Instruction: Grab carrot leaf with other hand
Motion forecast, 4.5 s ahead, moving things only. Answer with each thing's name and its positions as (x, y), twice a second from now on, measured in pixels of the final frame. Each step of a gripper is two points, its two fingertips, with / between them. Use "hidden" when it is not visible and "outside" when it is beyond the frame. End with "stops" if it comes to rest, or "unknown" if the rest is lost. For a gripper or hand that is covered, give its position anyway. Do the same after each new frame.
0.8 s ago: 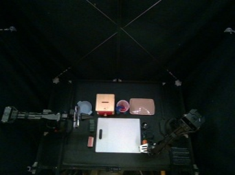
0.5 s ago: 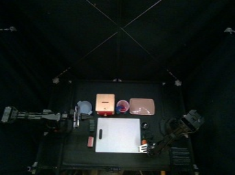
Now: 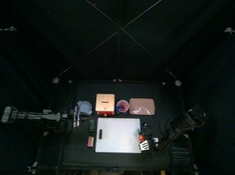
orange toy carrot with green leaves: (141, 138) (133, 130) (126, 127) (121, 129) (118, 130) stops
robot's left gripper: (92, 115)/(91, 120) (92, 113)/(92, 122) (98, 118)/(96, 127) (104, 122)/(102, 131) (110, 123)/(108, 132) (112, 122)/(111, 131) stops
robot's right gripper: (140, 144)/(146, 143) (133, 135)/(137, 132) (128, 132)/(131, 128) (123, 134)/(125, 129) (119, 135)/(122, 130) stops

